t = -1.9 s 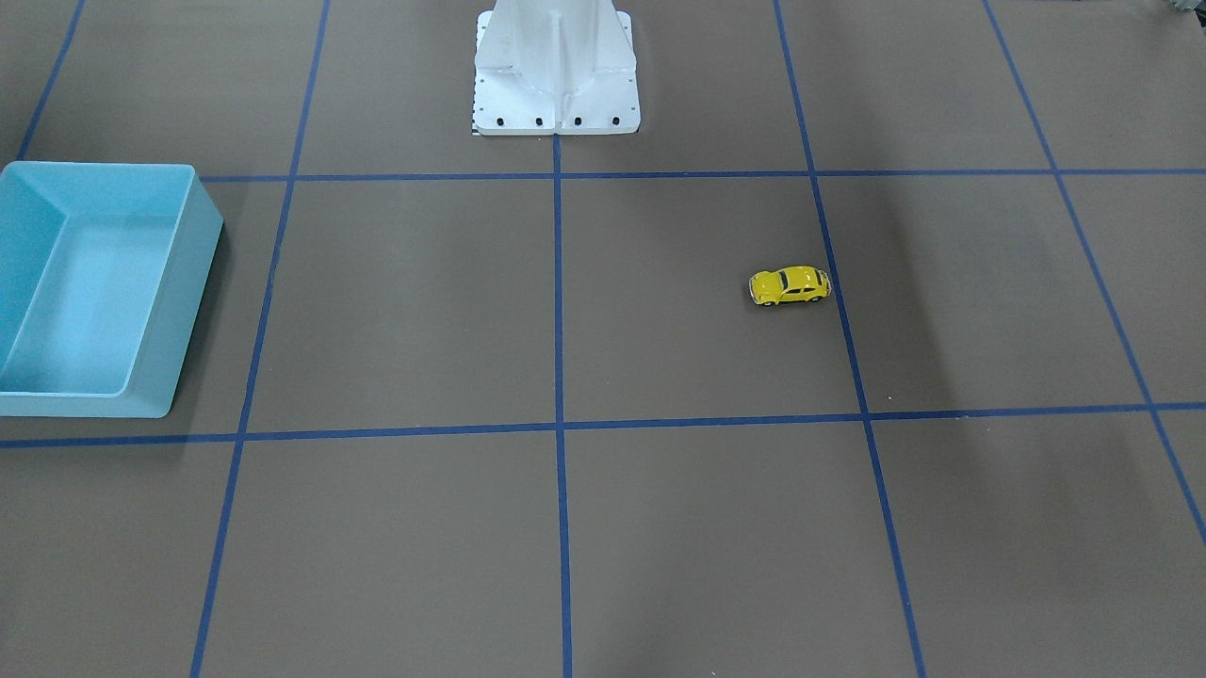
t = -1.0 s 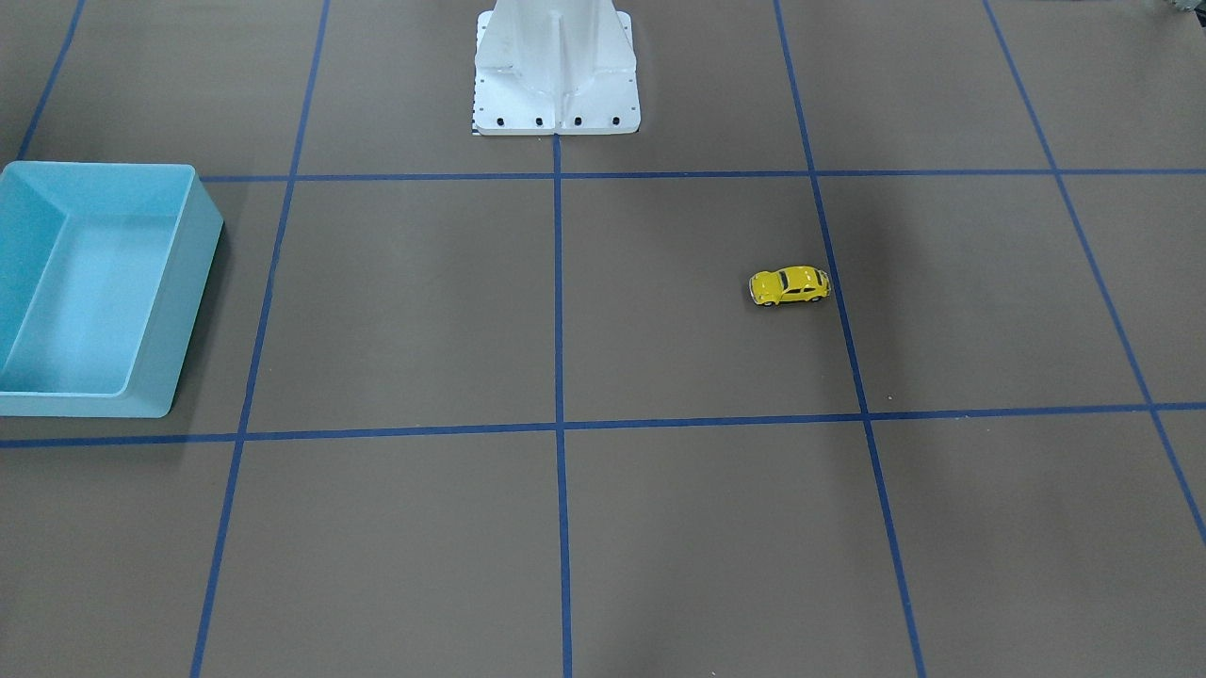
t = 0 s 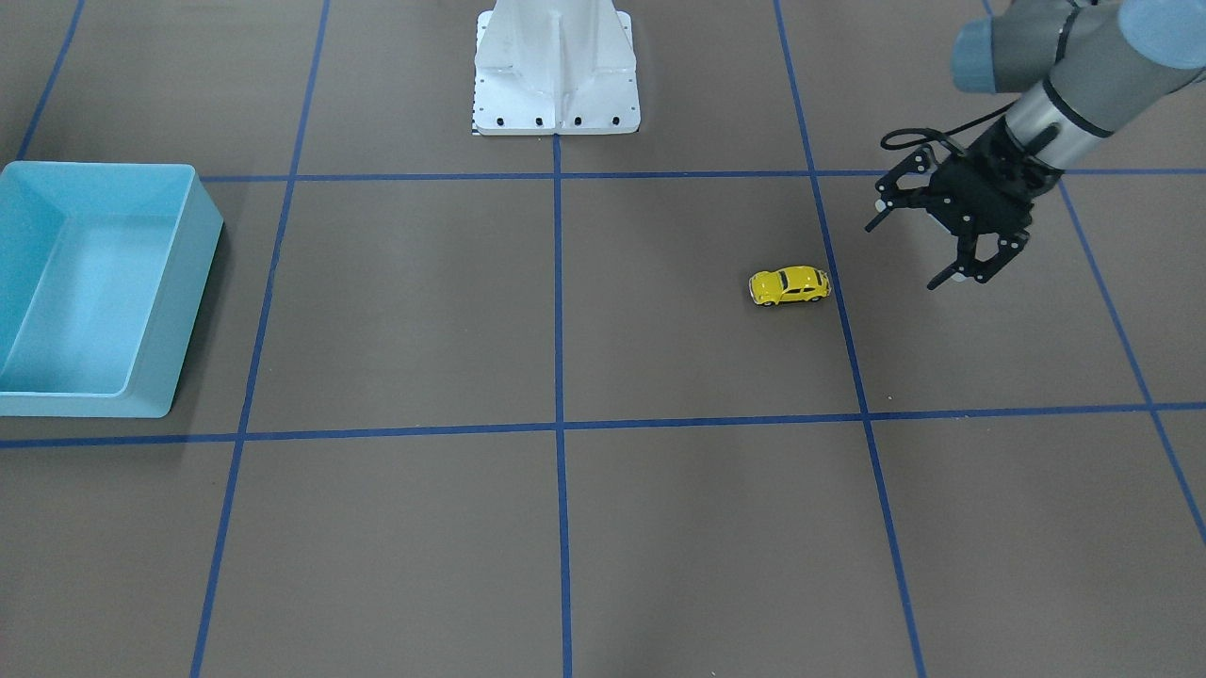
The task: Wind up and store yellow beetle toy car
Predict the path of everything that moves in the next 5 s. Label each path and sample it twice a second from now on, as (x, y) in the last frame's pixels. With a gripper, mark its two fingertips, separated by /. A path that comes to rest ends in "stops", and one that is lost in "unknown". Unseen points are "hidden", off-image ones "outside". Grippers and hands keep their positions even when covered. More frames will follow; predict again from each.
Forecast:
robot's left gripper: (933, 289)/(875, 236) (890, 287)/(854, 229) (832, 285)/(812, 229) (786, 295)/(768, 242) (772, 304)/(756, 254) (771, 304)/(755, 255) (770, 305)/(757, 255) (779, 314)/(765, 264) (780, 321)/(765, 271) (772, 321)/(758, 279) (769, 309)/(759, 279)

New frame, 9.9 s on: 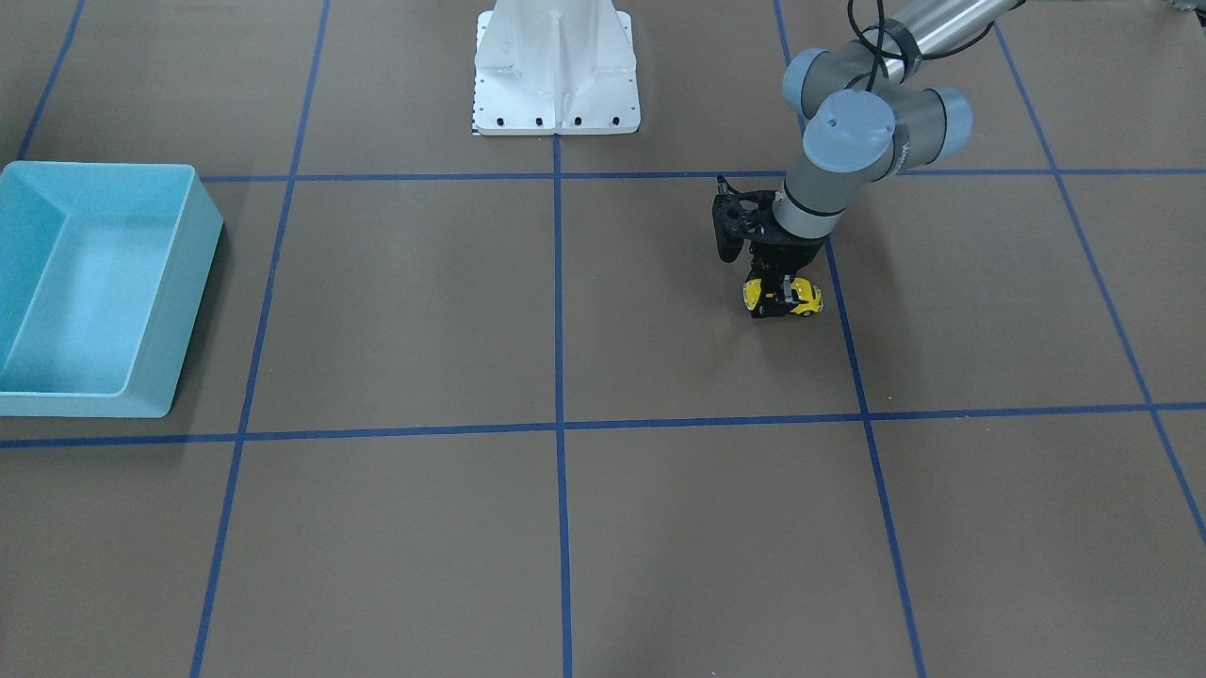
yellow beetle toy car: (782, 298) (785, 296) (789, 296) (795, 295) (801, 293) (807, 293) (812, 292) (820, 290) (827, 289) (796, 288) (725, 289)
robot's left gripper: (757, 317)/(751, 289) (759, 316)/(754, 288) (762, 316)/(756, 287) (768, 316)/(762, 287) (776, 315)/(770, 286) (781, 313)/(775, 285) (786, 312)/(779, 283) (791, 311)/(785, 283) (799, 309)/(793, 281) (811, 307)/(804, 278) (820, 311)/(810, 270)

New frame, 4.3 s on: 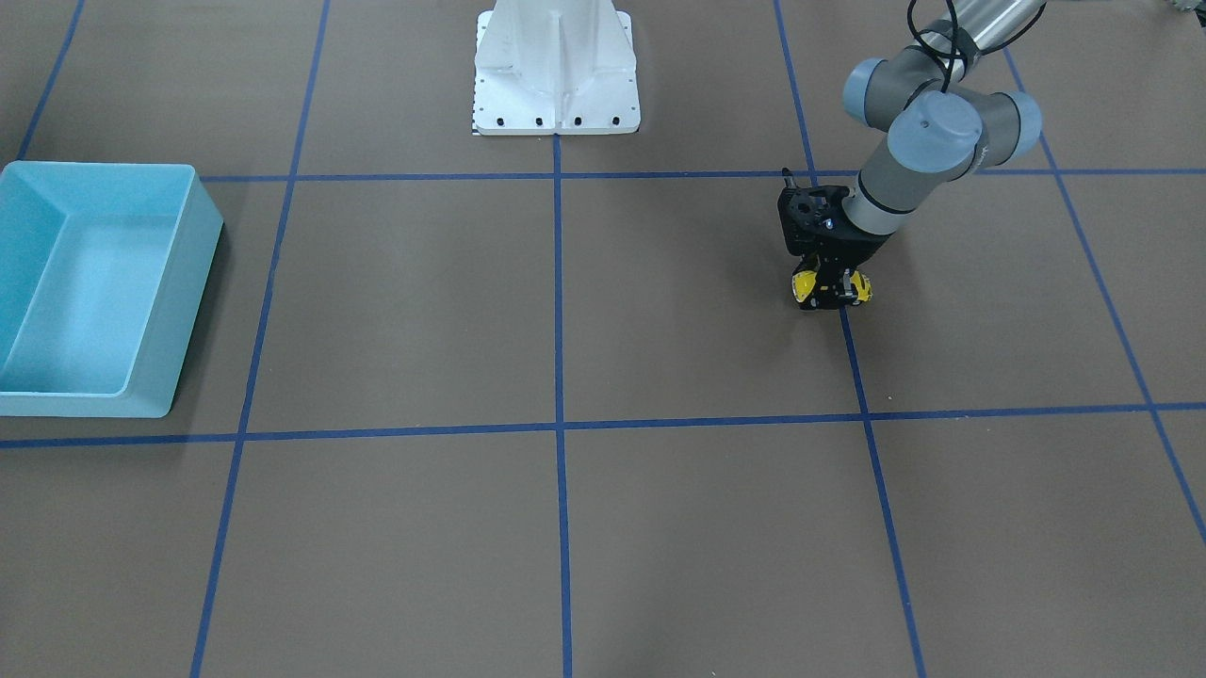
yellow beetle toy car: (831, 288) (760, 289) (690, 289) (619, 290) (573, 291) (527, 292) (505, 292) stops
robot's left gripper: (804, 308)/(798, 280) (815, 306)/(808, 277) (826, 316)/(814, 265) (858, 324)/(840, 271) (989, 345)/(949, 291) (1173, 341)/(1098, 302) outside outside outside stops
robot's right gripper: outside outside outside outside outside outside outside (100, 289)/(16, 341) (287, 251)/(237, 316) (392, 261)/(371, 324) (461, 248)/(451, 306)

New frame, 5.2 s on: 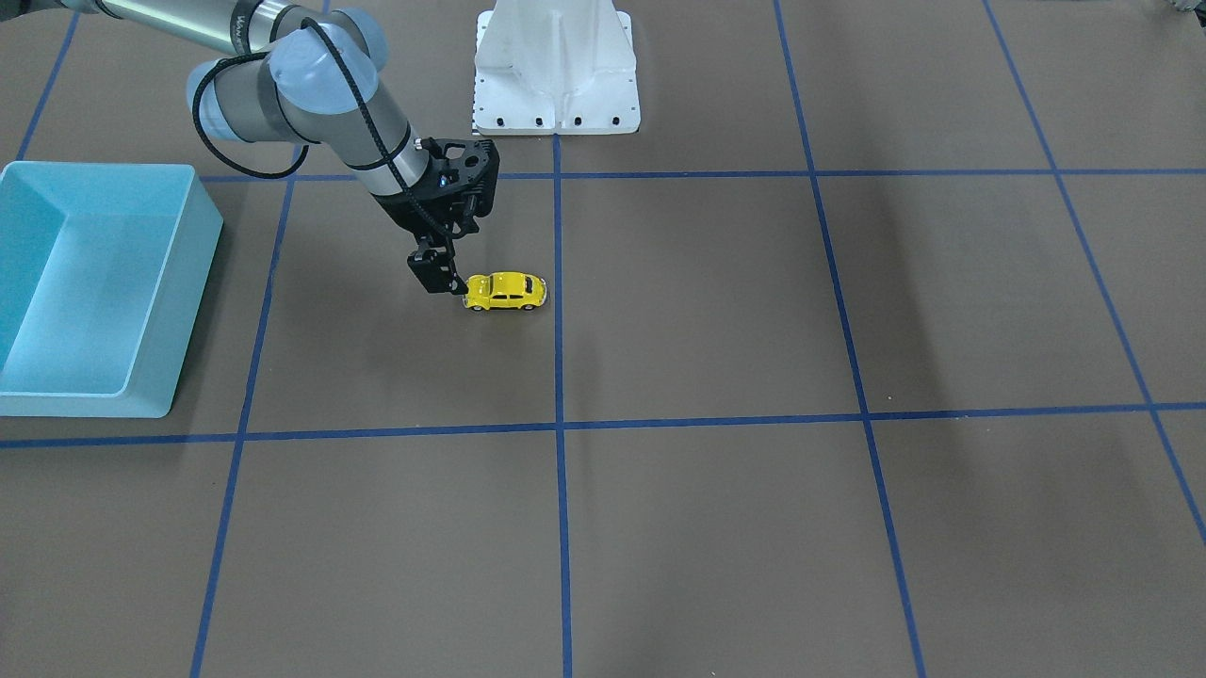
yellow beetle toy car: (505, 292) (505, 292) (509, 284) (515, 272) (509, 258) (437, 237) (286, 228) (135, 218) (74, 233) (75, 263) (83, 281)
robot's right gripper: (475, 240)/(466, 297) (501, 259)/(494, 313) (513, 262)/(506, 315) (519, 260)/(513, 308) (529, 250)/(526, 276) (450, 234)/(441, 265) (278, 212)/(267, 245) (128, 197)/(120, 229) (89, 248)/(82, 278) (91, 269)/(85, 299) (120, 279)/(115, 307)

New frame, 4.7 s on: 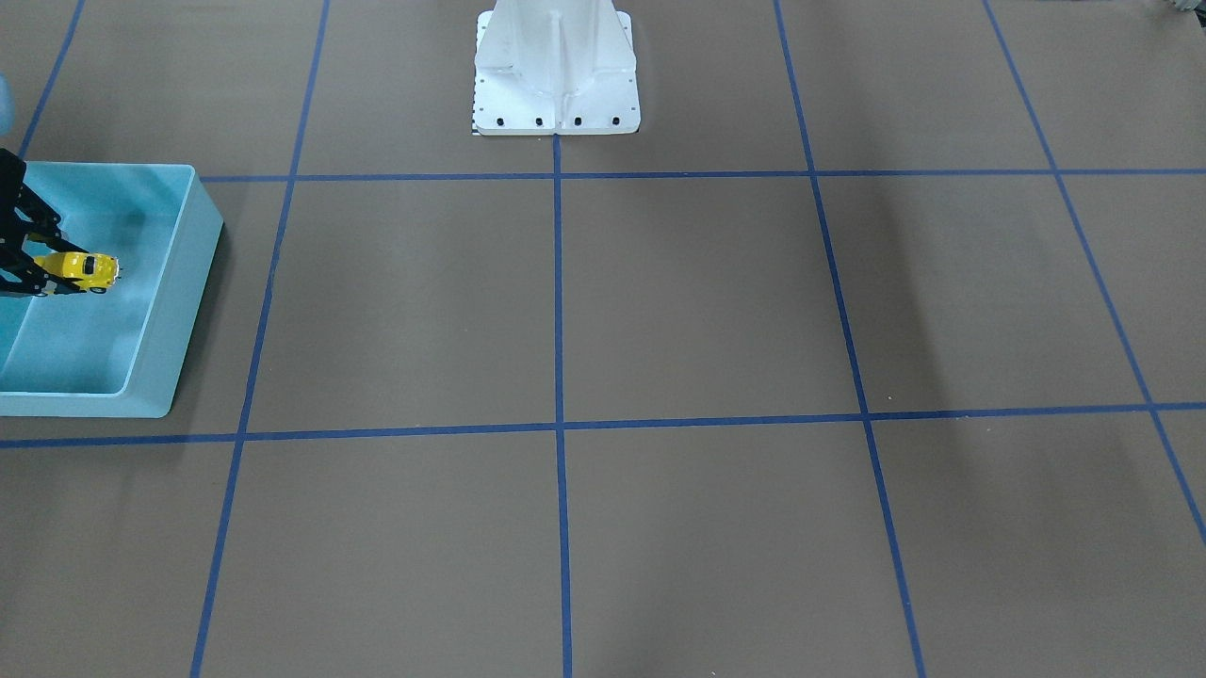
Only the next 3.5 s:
yellow beetle toy car: (75, 273) (87, 284) (99, 296) (111, 307) stops
robot's right gripper: (102, 272)/(96, 301) (124, 280)/(120, 309) (132, 267)/(123, 320) (82, 247)/(57, 312) outside outside outside outside

